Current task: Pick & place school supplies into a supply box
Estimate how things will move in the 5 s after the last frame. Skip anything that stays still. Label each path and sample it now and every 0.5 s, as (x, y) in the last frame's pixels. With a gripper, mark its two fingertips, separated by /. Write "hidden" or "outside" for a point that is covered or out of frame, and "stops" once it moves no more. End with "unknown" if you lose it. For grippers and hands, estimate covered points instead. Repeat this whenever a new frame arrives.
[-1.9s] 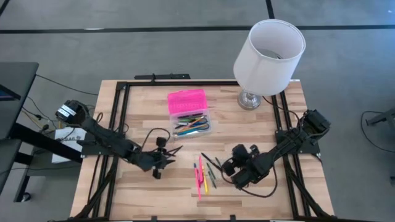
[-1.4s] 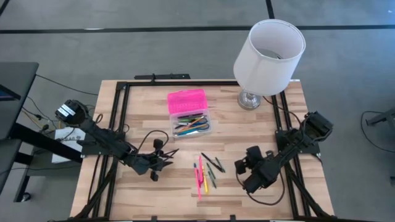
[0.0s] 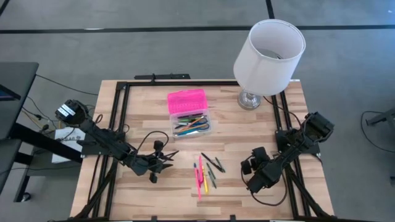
short red-orange pencil: hidden hidden hidden hidden hidden hidden hidden (199, 128) (188, 127) stops
robot's left gripper: (174, 161)/(173, 165) (174, 161)/(173, 164) (174, 160)/(173, 164) (173, 160)/(173, 164) (172, 162)/(171, 166) (172, 163)/(171, 167) (172, 163)/(171, 167) (172, 163)/(171, 167) (171, 162)/(170, 166) (170, 163)/(169, 167) (173, 170)/(172, 174)
robot's right gripper: (256, 160)/(259, 159) (256, 162)/(258, 161) (253, 161)/(254, 160) (234, 162)/(234, 161) (224, 152)/(224, 152) (222, 144)/(222, 144) (206, 131)/(206, 131) (200, 123)/(200, 123) (193, 124)/(193, 123) (191, 124)/(192, 121) (201, 128)/(203, 124)

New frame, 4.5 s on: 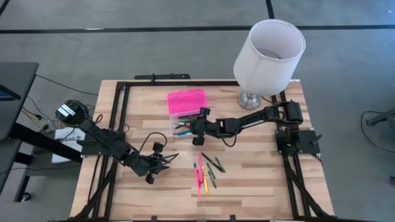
thin pink paintbrush: (197, 181) (197, 181) (197, 181) (197, 181) (197, 181) (197, 181) (197, 181) (196, 180) (199, 181) (199, 177) (192, 172)
robot's left gripper: (170, 163)/(169, 167) (173, 170)/(172, 174) (188, 179)/(186, 182) (195, 169)/(193, 172) (197, 167)/(194, 170) (196, 167)/(194, 170) (194, 167)/(191, 169) (195, 167)/(193, 169) (196, 166)/(194, 167) (193, 162)/(191, 164) (183, 158)/(181, 159)
robot's right gripper: (191, 124)/(192, 121) (201, 128)/(203, 124) (216, 147)/(218, 144) (219, 155)/(221, 151) stops

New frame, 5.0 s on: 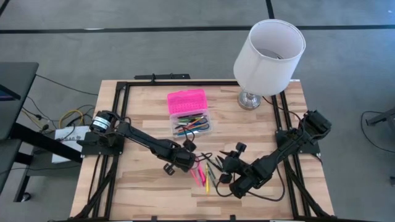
thin pink paintbrush: (192, 172) (185, 165) (181, 163) hidden hidden hidden hidden (187, 118) (186, 118) (187, 120) (190, 121)
robot's left gripper: (183, 158)/(181, 159) (170, 155)/(169, 157) (167, 156)/(166, 158) (164, 154)/(164, 154) (154, 151)/(154, 151) (157, 150)/(157, 150) (168, 131)/(168, 131) (183, 122)/(183, 122) (180, 123)/(180, 123) stops

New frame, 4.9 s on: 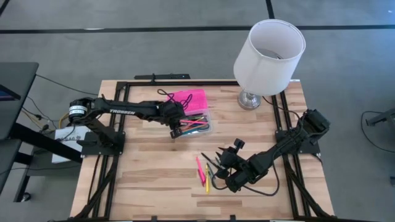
robot's left gripper: (179, 121)/(180, 124) (181, 131)/(181, 134) (175, 152)/(174, 155) (165, 157)/(165, 160) stops
robot's right gripper: (217, 152)/(219, 148) (217, 155)/(219, 151) (219, 158)/(221, 155) (217, 158)/(219, 154) (217, 156)/(219, 153) (218, 164)/(220, 161) (218, 162)/(221, 159) (226, 159)/(227, 157) stops

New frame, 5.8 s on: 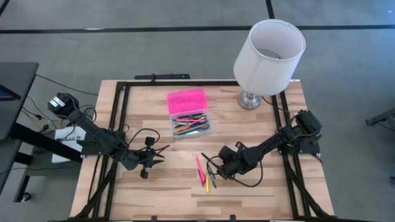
robot's left gripper: (165, 158)/(164, 161) (165, 158)/(164, 161) (164, 158)/(164, 161) (164, 158)/(164, 160) (164, 157)/(164, 160) (164, 157)/(163, 160) (164, 158)/(163, 161) (165, 159)/(164, 162) (169, 164)/(168, 167) (182, 169)/(181, 172) (191, 165)/(190, 168)
robot's right gripper: (225, 158)/(225, 158) (218, 159)/(218, 158) (212, 151)/(212, 151) (197, 130)/(197, 130) (193, 123)/(193, 123) (185, 123)/(185, 123) (185, 123)/(186, 120) (185, 131)/(187, 126) (190, 149)/(190, 144) (200, 153)/(201, 148) (207, 152)/(208, 148)

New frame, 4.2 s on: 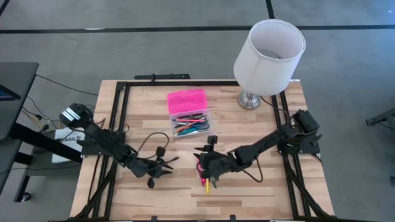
pink pen: (201, 170) (201, 170) (201, 169) (201, 169) (201, 168) (202, 166) (200, 162) (189, 156) (186, 154) stops
short crimson pencil: (201, 178) (201, 178) (200, 178) (200, 178) (198, 178) (194, 179) stops
yellow pen: (207, 179) (207, 179) (207, 179) (207, 179) (209, 179) (214, 178) (220, 176) stops
short dark green pencil: (212, 180) (212, 180) (212, 180) (212, 180) (214, 180) (217, 179) (223, 175) stops
robot's left gripper: (173, 169)/(172, 172) (187, 170)/(185, 172) (192, 168)/(191, 170) (199, 164)/(197, 167) (199, 161)/(198, 163) (195, 157)/(194, 160) (190, 156)/(189, 157) (177, 153)/(176, 154) (174, 152)/(173, 153) stops
robot's right gripper: (194, 153)/(195, 148) (204, 152)/(206, 148) (211, 150)/(213, 146) (223, 149)/(225, 145) (224, 150)/(226, 147) stops

